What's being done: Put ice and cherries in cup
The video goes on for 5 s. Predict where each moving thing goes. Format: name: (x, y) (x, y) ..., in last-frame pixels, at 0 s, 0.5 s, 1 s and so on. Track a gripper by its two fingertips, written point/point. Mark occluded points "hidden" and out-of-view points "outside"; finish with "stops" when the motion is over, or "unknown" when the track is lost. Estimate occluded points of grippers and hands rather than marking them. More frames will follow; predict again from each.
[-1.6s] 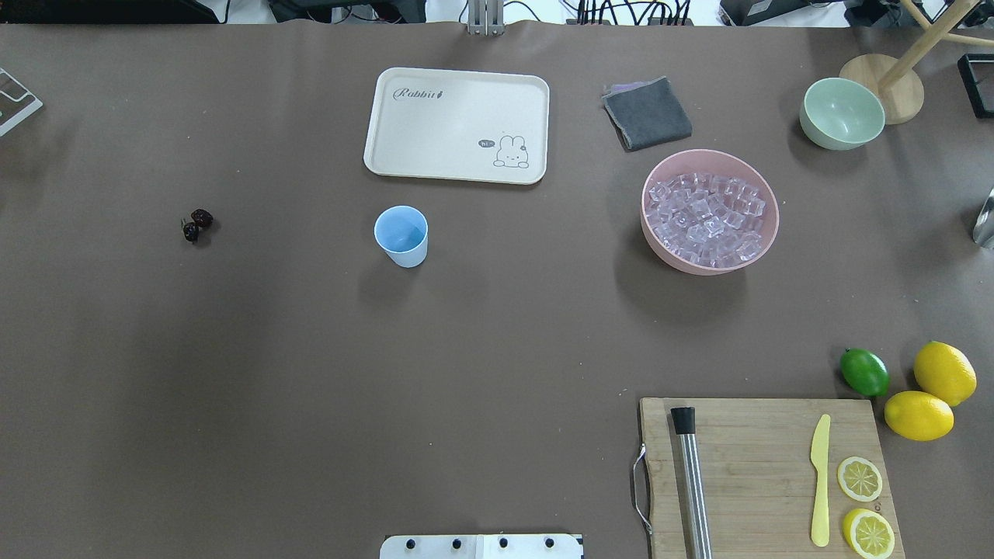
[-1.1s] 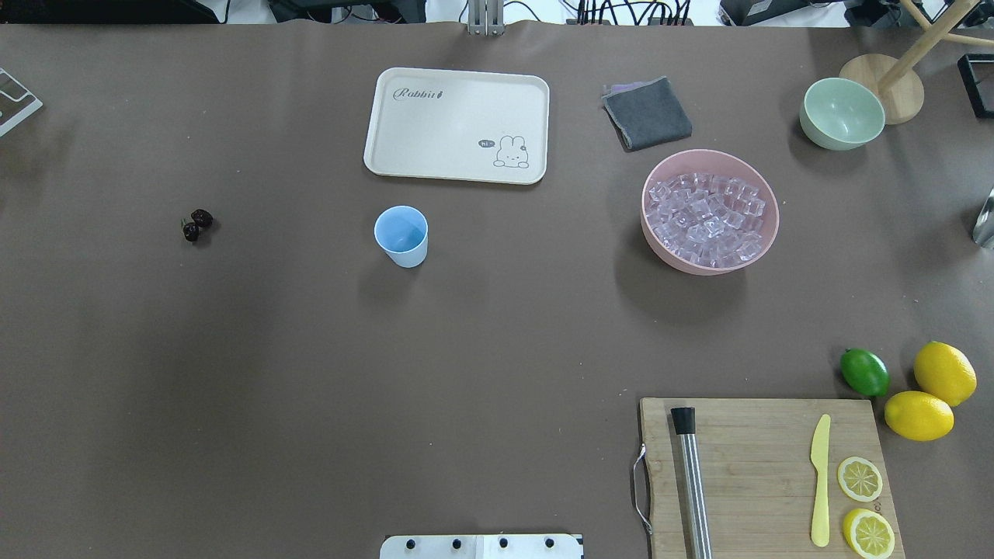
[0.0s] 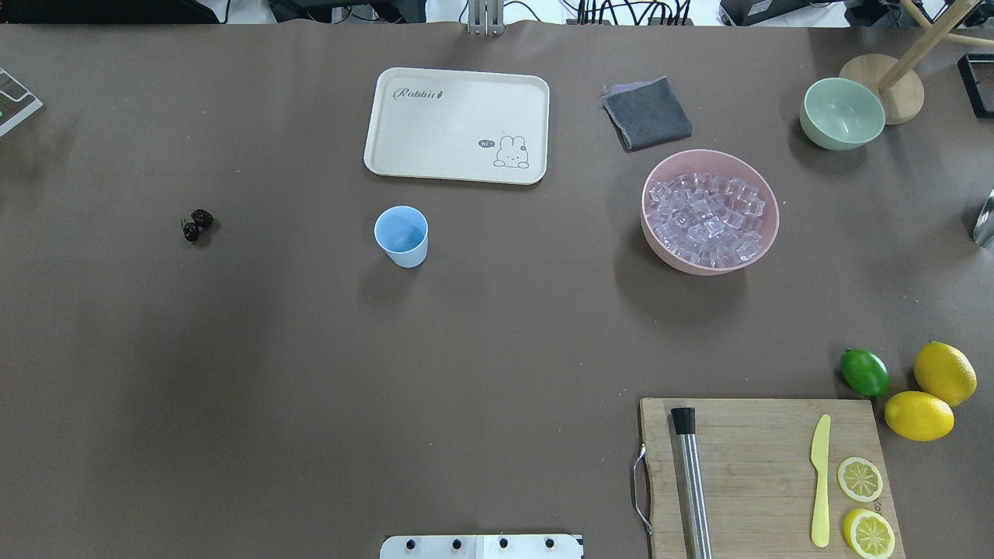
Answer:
robot's right gripper: outside (846, 151)/(895, 133) (697, 172)/(749, 159) (671, 208)/(723, 192) (677, 220)/(728, 201) (684, 224)/(733, 205) (687, 227)/(729, 211) (695, 231)/(724, 220) (695, 232)/(719, 222) (698, 230)/(716, 223) (691, 221)/(710, 214)

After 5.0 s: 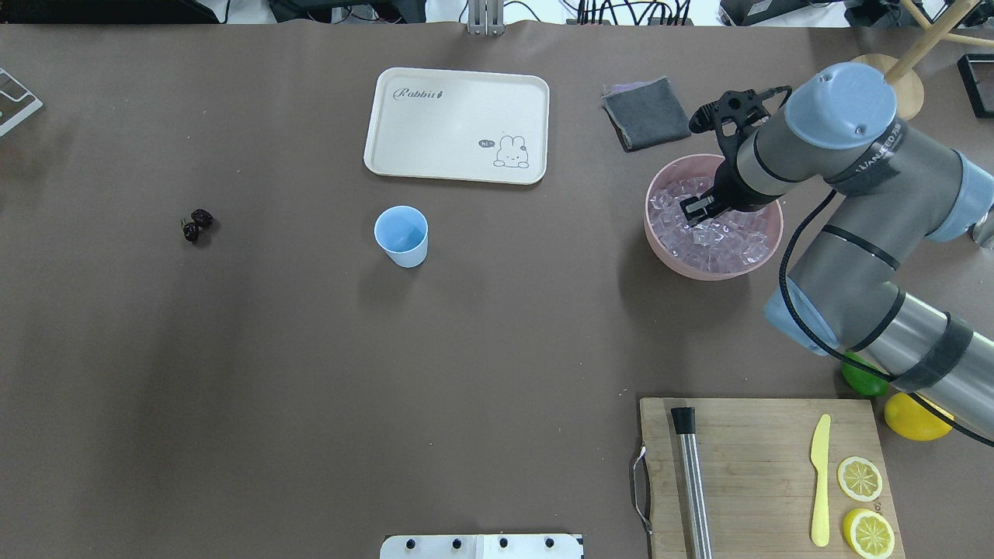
clear ice cube: (700, 224) (572, 191) (491, 171) hidden hidden hidden (401, 244) stops
robot's right gripper: (690, 220)/(709, 212) (585, 174)/(608, 169) (434, 184)/(458, 183) (378, 215)/(401, 214) (383, 217)/(405, 216) (368, 218)/(417, 214) (463, 171)/(525, 165) (626, 189)/(681, 180) (673, 212)/(724, 203) (673, 229)/(723, 217) (671, 235)/(717, 223)

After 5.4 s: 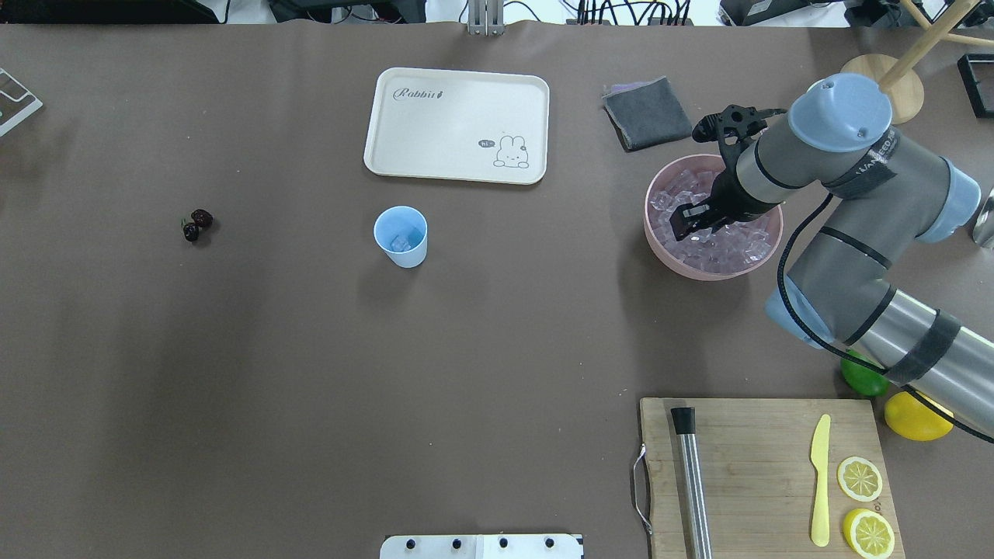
clear ice cube: (694, 238) (696, 234) (675, 209) (515, 194) (410, 200) hidden hidden (399, 242) stops
robot's right gripper: (676, 235)/(710, 226) (686, 232)/(697, 229) (664, 203)/(677, 200) (502, 182)/(517, 180) (381, 207)/(396, 206) (383, 217)/(398, 216) (382, 206)/(422, 200) (457, 141)/(521, 141) (631, 149)/(690, 148) (682, 184)/(736, 180) (673, 206)/(726, 200)

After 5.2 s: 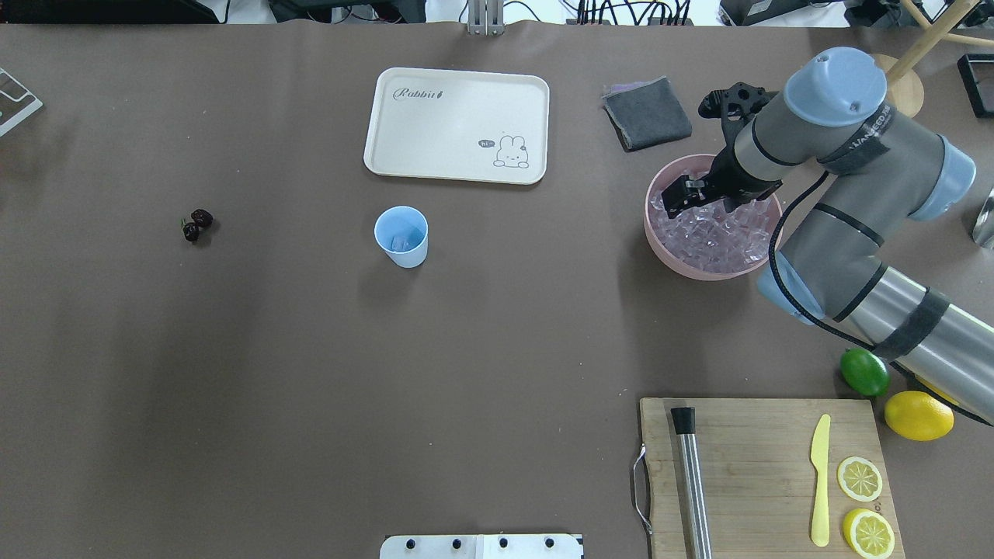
clear ice cube: (688, 225) (688, 225) (688, 225) (691, 223) (659, 209) (596, 193) (440, 188) hidden hidden hidden (407, 241)
robot's right gripper: (671, 213)/(723, 206) (667, 224)/(715, 216) (674, 223)/(701, 219) (678, 220)/(696, 217) (680, 215)/(695, 212) (586, 196)/(604, 194) (404, 196)/(422, 196) (391, 214)/(408, 213) (396, 220)/(414, 218) (382, 220)/(422, 217) (459, 166)/(522, 164)

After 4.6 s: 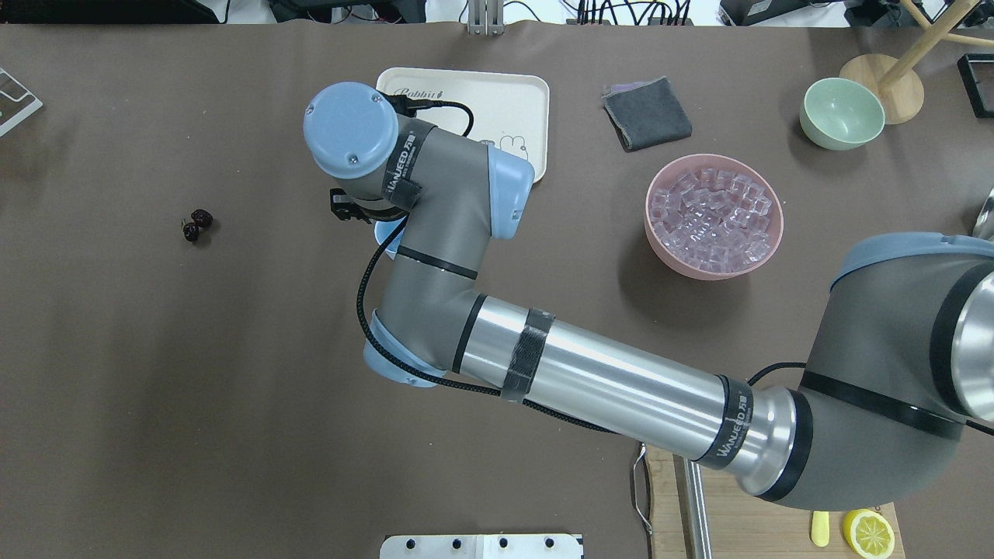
pair of dark cherries: (197, 225) (197, 225) (197, 225) (197, 225) (197, 225) (197, 225) (197, 225) (197, 228) (223, 199) (250, 167) (349, 170)
robot's left gripper: outside outside (45, 152)/(99, 165) (133, 189)/(185, 201) (152, 202)/(201, 211) (161, 213)/(210, 221) (173, 216)/(218, 223) (189, 219)/(208, 222) (197, 215)/(204, 217) (227, 166)/(234, 167) (339, 149)/(346, 149)
robot's right gripper: (378, 216)/(428, 212) (523, 149)/(586, 144) (824, 123)/(880, 109) outside outside outside outside outside stops

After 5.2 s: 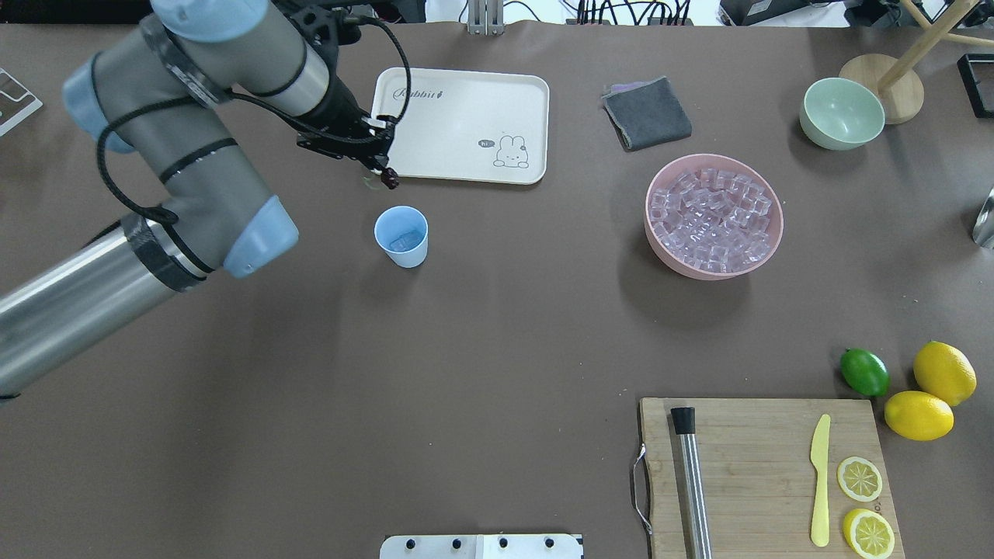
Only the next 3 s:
pair of dark cherries: (387, 174) (396, 206) (403, 228) (406, 233) stops
robot's left gripper: (373, 164)/(380, 164) (399, 202)/(406, 201) (382, 215)/(400, 215) (296, 196)/(352, 193) (60, 158)/(118, 161) outside outside

